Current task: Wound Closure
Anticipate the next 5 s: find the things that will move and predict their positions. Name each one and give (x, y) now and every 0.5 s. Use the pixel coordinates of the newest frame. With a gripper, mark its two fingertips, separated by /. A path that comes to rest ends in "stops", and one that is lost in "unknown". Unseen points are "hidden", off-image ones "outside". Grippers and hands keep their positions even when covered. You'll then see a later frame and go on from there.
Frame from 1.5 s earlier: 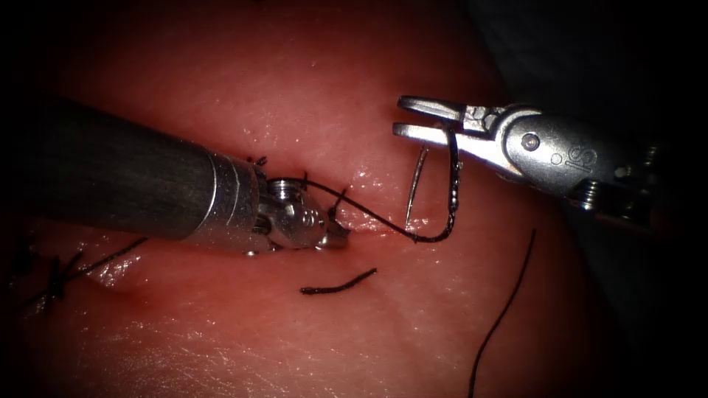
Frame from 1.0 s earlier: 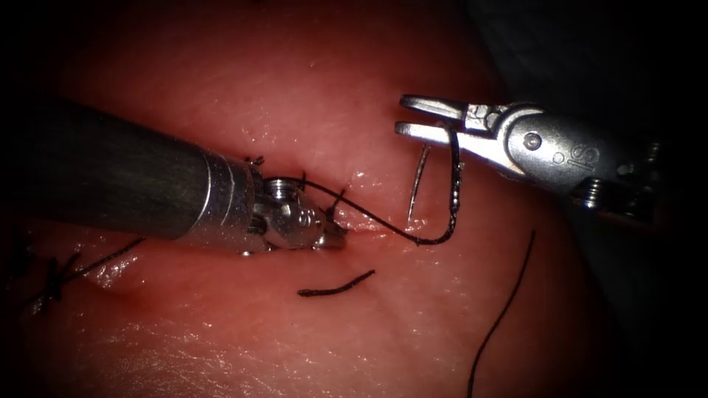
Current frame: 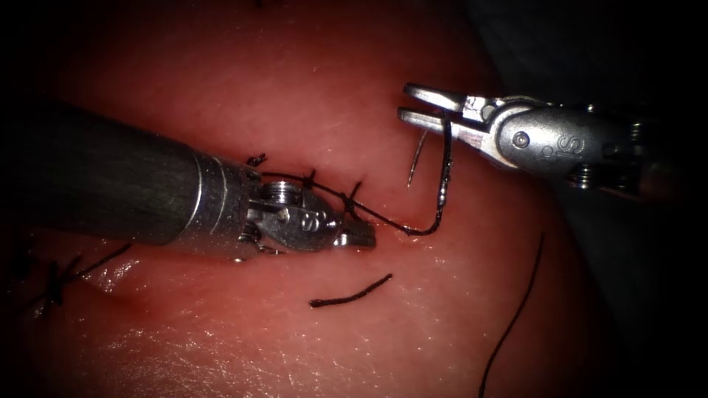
curved suture needle: (430, 145) (428, 147) (426, 150) (423, 153) (410, 165) (398, 188) (392, 201) (385, 209) (392, 201) (402, 180) (399, 158)
black suture thread: (355, 202) (354, 204) (352, 206) (350, 207) (344, 211) (341, 212) (342, 214) (342, 214) (342, 212) (342, 205) (336, 193)
left gripper: (375, 231)/(374, 242) (380, 238)/(378, 249) (384, 244)/(383, 256) (384, 245)/(383, 258) (383, 245)/(383, 258) (383, 243)/(383, 255) (383, 242)/(382, 255) (383, 242)/(382, 254) (382, 244)/(382, 256) (381, 250)/(381, 262) (383, 258)/(382, 269)
right gripper: (404, 88)/(398, 113) (403, 92)/(397, 116) (402, 96)/(396, 120) (399, 99)/(393, 122) (387, 114)/(381, 136) (375, 142)/(368, 161) (370, 155)/(361, 174) (364, 164)/(353, 182) (371, 157)/(362, 175) (381, 139)/(372, 156) (383, 124)/(374, 136)

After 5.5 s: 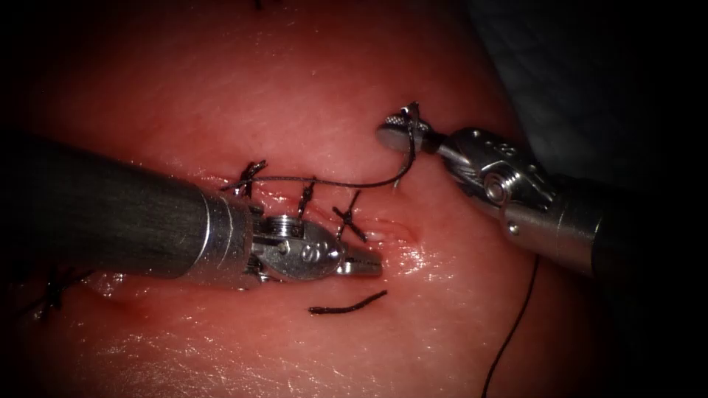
curved suture needle: (406, 145) (383, 136) (383, 136) (382, 137) (362, 138) (359, 147) (360, 147) (359, 144) (359, 140) (363, 135) (361, 129)
black suture thread: (335, 184) (331, 179) (326, 182) (327, 180) (324, 184) (318, 192) (320, 188) stops
left gripper: (382, 260)/(381, 271) (378, 256)/(377, 268) (375, 256)/(374, 266) (371, 260)/(370, 271) (370, 264)/(368, 275) (369, 271)/(367, 282) (368, 264)/(367, 274) (366, 256)/(365, 267) stops
right gripper: (386, 119)/(377, 133) (356, 108)/(347, 124) (357, 111)/(350, 127) (354, 128)/(350, 136) (331, 129)/(325, 138) (329, 150)/(324, 157) (330, 142)/(325, 152) (331, 132)/(326, 145) (334, 126)/(329, 140) (341, 117)/(335, 131) (346, 108)/(340, 122)

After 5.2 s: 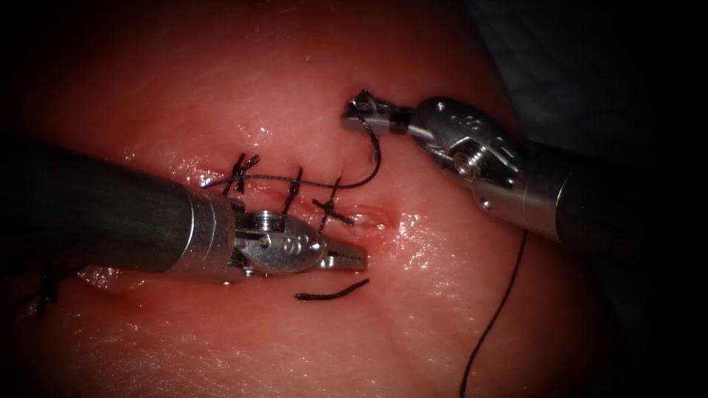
curved suture needle: (361, 126) (367, 119) (374, 121) (368, 117) (366, 132) (361, 175) (357, 208) (365, 201) (377, 192) stops
black suture thread: (316, 185) (319, 181) (317, 170) (322, 160) (322, 170) (319, 191) (314, 206) (310, 200) (314, 193) (317, 191) (324, 186)
left gripper: (367, 255)/(366, 266) (366, 258)/(365, 269) (366, 262)/(365, 273) (366, 263)/(365, 273) (365, 266)/(364, 277) (363, 269)/(362, 280) (361, 269)/(360, 280) (361, 262)/(360, 273) stops
right gripper: (348, 104)/(342, 118) (352, 92)/(345, 106) (348, 81)/(342, 94) (341, 97)/(335, 106) (336, 124)/(332, 132) (334, 156)/(329, 164) (333, 176)/(326, 188) (345, 135)/(331, 163) (363, 101)/(345, 140) (371, 112)/(358, 141) (370, 135)/(364, 146)

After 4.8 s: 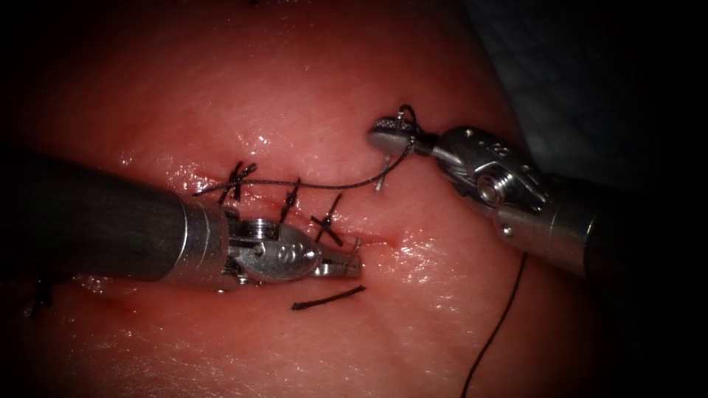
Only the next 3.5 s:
curved suture needle: (378, 190) (374, 200) (364, 220) (366, 214) (371, 207) (375, 205) (380, 201) (384, 197)
black suture thread: (322, 187) (326, 186) (323, 206) (322, 201) (331, 190) (338, 185) (346, 174) (354, 164)
left gripper: (362, 261)/(361, 272) (362, 264)/(361, 276) (361, 265)/(360, 277) (361, 261)/(360, 273) (355, 257)/(353, 270) (350, 251)/(348, 270) (366, 237)/(361, 284) (392, 248)/(387, 272)
right gripper: (374, 124)/(368, 136) (364, 151)/(358, 161) (356, 178)/(351, 187) (358, 169)/(341, 196) (391, 149)/(376, 181) (421, 145)/(408, 178) (417, 153)/(403, 186) (418, 156)/(403, 190)

